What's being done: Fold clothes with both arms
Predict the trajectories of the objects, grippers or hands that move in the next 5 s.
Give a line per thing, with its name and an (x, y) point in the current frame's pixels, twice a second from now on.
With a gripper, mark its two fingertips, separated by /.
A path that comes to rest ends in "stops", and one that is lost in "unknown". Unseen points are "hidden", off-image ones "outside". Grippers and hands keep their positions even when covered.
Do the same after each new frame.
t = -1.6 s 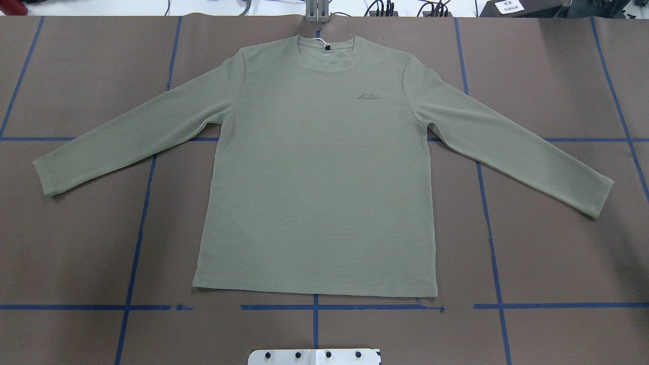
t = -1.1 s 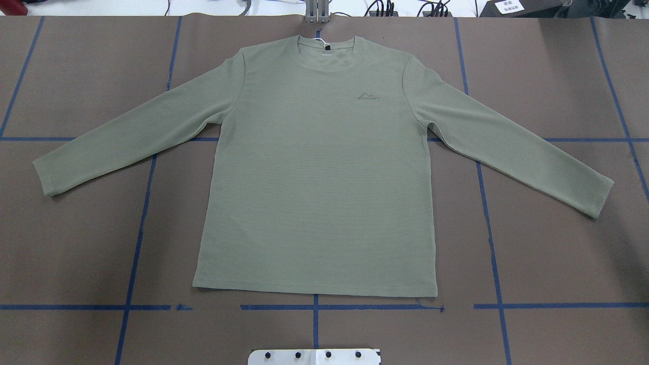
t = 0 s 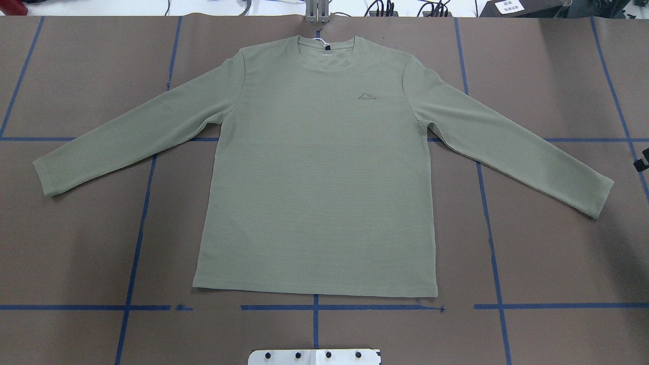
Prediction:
green long-sleeved shirt: (320, 166) (320, 166) (320, 166) (320, 166) (320, 166) (320, 166) (320, 166) (320, 166) (316, 166) (305, 164) (299, 166)
robot's right gripper: (637, 168)/outside (603, 161)/(636, 160) (596, 171)/(628, 173) (603, 181)/(630, 183) (599, 179)/(624, 182) (598, 178)/(620, 181) (604, 181)/(614, 183) (604, 180)/(605, 180) (550, 138)/(550, 138) (422, 73)/(423, 74) (293, 73)/(294, 74)

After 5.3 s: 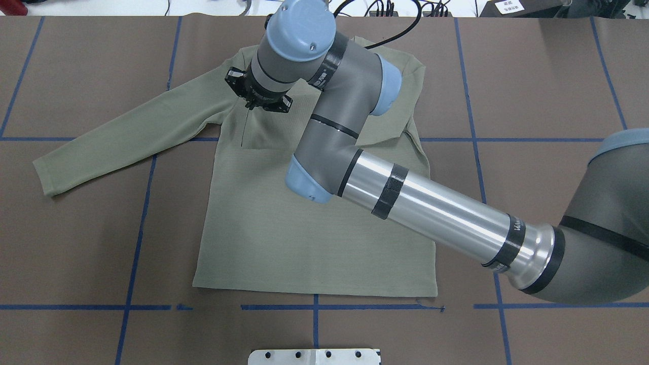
robot's left gripper: outside outside outside outside/(21, 134) (2, 144)/(32, 144) (18, 155)/(44, 155) (27, 159)/(51, 160) (30, 162)/(50, 162) (30, 164)/(49, 164) (35, 165)/(46, 166) (51, 155)/(52, 155)
robot's right gripper: (248, 106)/(249, 106) (229, 119)/(230, 119) (202, 98)/(227, 111) (253, 63)/(289, 89) (377, 65)/(409, 91) (446, 79)/(477, 102) (459, 87)/(490, 110) (459, 87)/(490, 111) (458, 84)/(489, 108) stops

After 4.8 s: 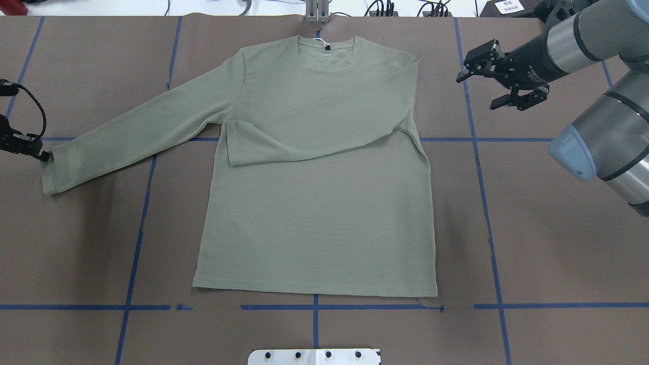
green long-sleeved shirt: (296, 166) (299, 166) (306, 166) (316, 168) stops
robot's left gripper: (46, 160)/(47, 160) (66, 143)/(67, 143) (141, 94)/(142, 94) (286, 69)/(287, 69) (394, 106)/(395, 106) (409, 110)/(416, 106) (391, 130)/(418, 115) (317, 143)/(343, 132) (263, 158)/(289, 148) (248, 164)/(275, 153) (246, 165)/(272, 153)
robot's right gripper: (459, 80)/(490, 105) (471, 78)/(502, 103) (518, 80)/(549, 101) (541, 90)/(574, 108) (544, 90)/(576, 109) (544, 90)/(576, 109) (516, 97)/(548, 119) (447, 155)/(479, 180) (410, 242)/(446, 267) (415, 273)/(449, 296) (414, 274)/(446, 296)

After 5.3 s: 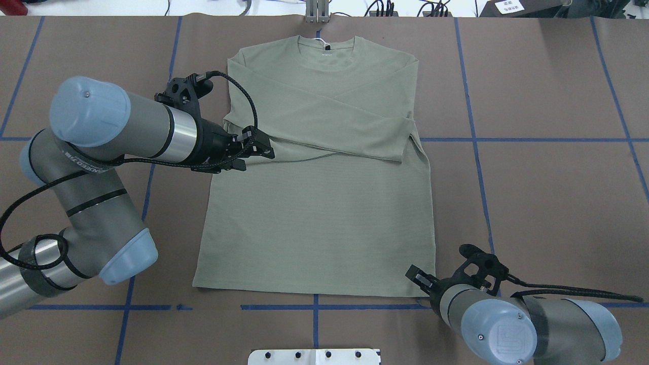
robot's left gripper: (246, 165)/(272, 154) (246, 165)/(273, 154) (244, 166)/(271, 155) (217, 201)/(251, 186) (203, 261)/(239, 243) (189, 279)/(220, 266) (186, 283)/(211, 273) (189, 285)/(209, 277) (189, 285)/(208, 277) (191, 285)/(206, 279) (200, 282)/(200, 281)
robot's right gripper: (416, 275)/(446, 296) (420, 279)/(436, 290) (430, 283)/(430, 283) stops

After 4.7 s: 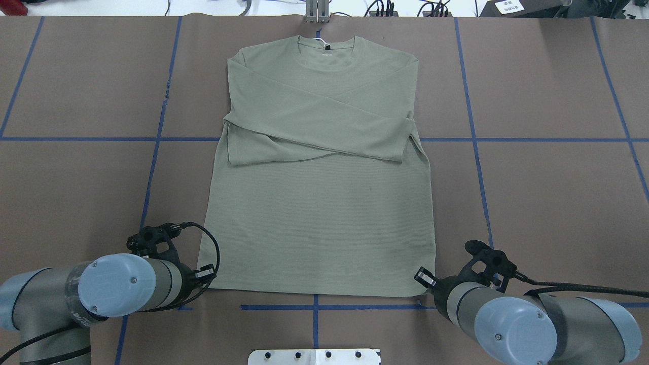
green long-sleeved shirt: (320, 170) (321, 171) (322, 179) (325, 196) (326, 194) (326, 166) (326, 146) (324, 137) (323, 132) stops
robot's left gripper: (194, 283)/(202, 280) (202, 282)/(202, 282) (204, 294)/(205, 294) (203, 327)/(204, 327) (208, 301)/(208, 301) (223, 204)/(224, 204) (212, 134)/(212, 134) (219, 96)/(219, 96) (215, 85)/(215, 85) (213, 85)/(213, 85) (206, 86)/(215, 83)
robot's right gripper: (430, 283)/(430, 283) (428, 283)/(428, 283) (434, 299)/(434, 299) (458, 317)/(458, 318) (461, 279)/(461, 279) (442, 187)/(442, 187) (440, 119)/(440, 119) (428, 94)/(428, 94) (429, 88)/(429, 88) (426, 85)/(426, 85) (423, 81)/(424, 81)

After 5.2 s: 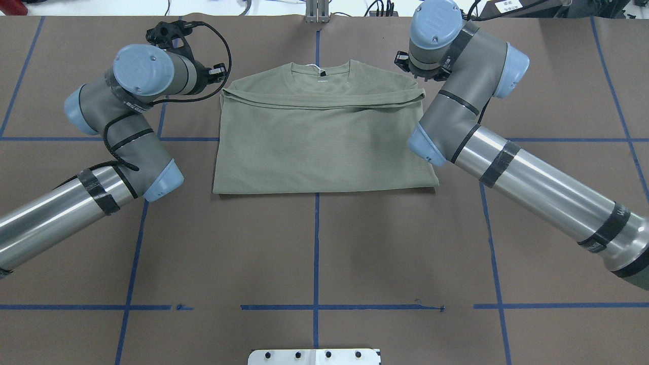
green long-sleeved shirt: (323, 130) (323, 130) (323, 130) (323, 130) (323, 130) (323, 130) (323, 130) (349, 177) (377, 225) (390, 249) (390, 249)
robot's left gripper: (204, 82)/(217, 78) (199, 70)/(212, 65) (200, 73)/(213, 69) (200, 74)/(213, 69) (201, 73)/(214, 69) (201, 73)/(214, 69) (199, 74)/(212, 70) (205, 90)/(218, 84) (216, 137)/(231, 127) (226, 167)/(241, 155) (234, 189)/(252, 177)
robot's right gripper: (418, 75)/(425, 77) (430, 84)/(446, 90) (428, 131)/(448, 144) (423, 161)/(442, 177) (427, 171)/(446, 187) (426, 177)/(437, 186) (430, 179)/(431, 180) (448, 225)/(449, 226) (445, 348)/(446, 349) outside (431, 281)/(471, 309)

